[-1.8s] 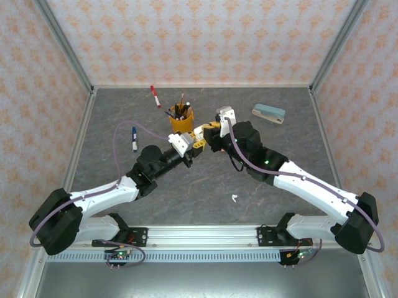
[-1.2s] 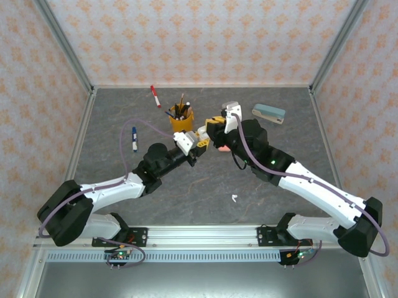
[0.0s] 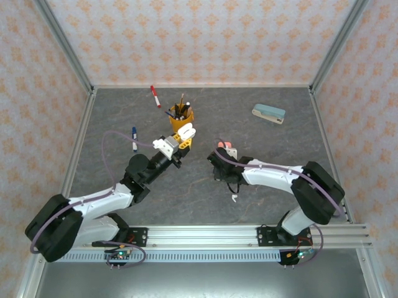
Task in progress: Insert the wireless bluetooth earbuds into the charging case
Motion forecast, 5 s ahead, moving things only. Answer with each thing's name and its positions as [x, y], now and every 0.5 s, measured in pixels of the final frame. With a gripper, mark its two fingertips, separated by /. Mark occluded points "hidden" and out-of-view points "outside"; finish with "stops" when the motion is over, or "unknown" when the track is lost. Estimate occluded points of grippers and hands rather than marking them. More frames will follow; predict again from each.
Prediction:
white charging case: [187, 132] [186, 133] [180, 134] [177, 139] [179, 140] [180, 141] [180, 141] [180, 141] [180, 141] [182, 140] [186, 140]
robot's left gripper: [186, 135]/[190, 138] [186, 136]/[190, 139] [180, 138]/[184, 141] [177, 142]/[181, 145] [180, 144]/[183, 147] [180, 144]/[183, 147] [180, 144]/[184, 147] [181, 144]/[184, 147] [181, 144]/[184, 147] [182, 143]/[185, 146] [185, 144]/[188, 147]
robot's right gripper: [221, 172]/[224, 172] [218, 173]/[224, 174] [216, 171]/[230, 174] [235, 189]/[250, 191] [229, 192]/[242, 194] [229, 194]/[240, 195] [230, 195]/[240, 195] [233, 195]/[239, 195] [234, 195]/[238, 195] [230, 186]/[234, 187] [220, 154]/[225, 154]

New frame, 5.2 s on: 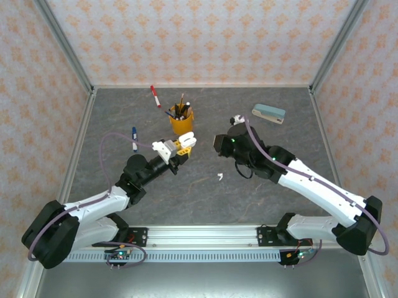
white charging case: [187, 140] [196, 134] [198, 130] [197, 130] [197, 129] [198, 129] [200, 130] [200, 131] [199, 130] [196, 129] [184, 129]
white earbud: hidden hidden hidden hidden hidden hidden hidden hidden hidden [193, 133] [182, 133]
robot's left gripper: [187, 143]/[190, 146] [195, 137]/[198, 141] [199, 133]/[202, 137] [199, 132]/[202, 136] [198, 131]/[201, 135] [198, 133]/[201, 136] [199, 134]/[202, 138] [199, 134]/[202, 138] [199, 134]/[202, 138] [196, 133]/[199, 137] [184, 133]/[187, 136]
robot's right gripper: [218, 139]/[222, 140] [208, 117]/[212, 116] [197, 119]/[201, 119] [197, 123]/[200, 123] [195, 123]/[198, 123] [196, 125]/[199, 125] [197, 128]/[201, 128] [197, 130]/[201, 130] [197, 130]/[203, 130] [212, 132]/[224, 132] [228, 153]/[245, 157]

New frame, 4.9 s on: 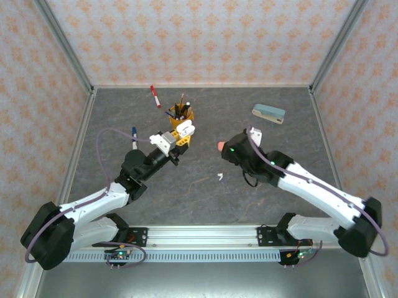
white charging case: [185, 129] [177, 131] stops
white earbud: [183, 133] [175, 135] stops
robot's left gripper: [186, 132]/[189, 135] [177, 134]/[180, 137] stops
robot's right gripper: [229, 148]/[245, 152] [220, 161]/[235, 164] [215, 170]/[227, 172] [214, 173]/[225, 175] [216, 174]/[225, 175] [217, 174]/[225, 175] [220, 174]/[227, 175] [220, 174]/[227, 175] [220, 174]/[225, 174] [218, 179]/[226, 177] [219, 171]/[229, 172]

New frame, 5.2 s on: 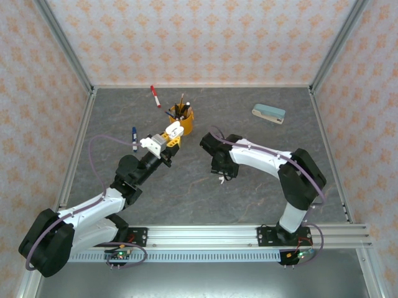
white charging case: [175, 130] [175, 130] [175, 130] [175, 130] [175, 130] [175, 130] [175, 130] [179, 130] [184, 130] [188, 130] [193, 128]
white earbud: [173, 134] [174, 134] [174, 134] [174, 134] [174, 134] [174, 134] [174, 134] [178, 134] [182, 135] [187, 134] [191, 133]
robot's left gripper: [175, 133]/[179, 136] [175, 133]/[179, 136] [175, 134]/[179, 136] [175, 134]/[179, 136] [175, 134]/[179, 136] [175, 134]/[179, 136] [175, 134]/[179, 136] [176, 134]/[179, 136] [181, 133]/[184, 136] [190, 133]/[193, 136] [195, 132]/[197, 135]
robot's right gripper: [219, 171]/[230, 173] [217, 174]/[227, 176] [218, 177]/[227, 178] [219, 177]/[227, 178] [219, 177]/[226, 178] [220, 177]/[225, 178] [221, 176]/[226, 176] [222, 159]/[227, 159] [222, 135]/[227, 135] [210, 122]/[216, 121] [201, 122]/[206, 120]

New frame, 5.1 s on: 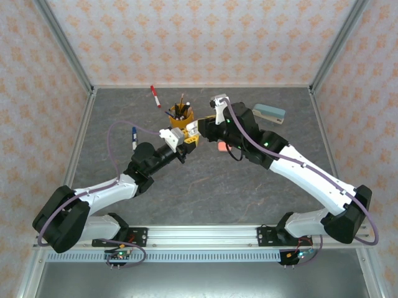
robot's right gripper: [200, 121]/[205, 119] [196, 122]/[201, 120] [199, 122]/[204, 119] [199, 123]/[204, 120] [199, 124]/[204, 121] [198, 124]/[204, 121] [198, 124]/[207, 120] [198, 123]/[208, 119] [198, 121]/[209, 118] [211, 108]/[222, 109] [209, 118]/[215, 119]

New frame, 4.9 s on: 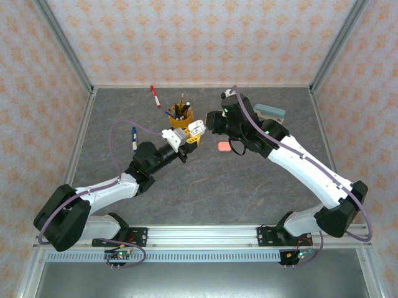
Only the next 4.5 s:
robot's right gripper: [210, 118]/[216, 118] [206, 119]/[212, 120] [203, 120]/[209, 120] [207, 123]/[212, 123] [208, 119]/[213, 119] [201, 120]/[207, 120] [205, 126]/[211, 125] [208, 126]/[214, 126] [208, 121]/[213, 121] [201, 125]/[206, 124]

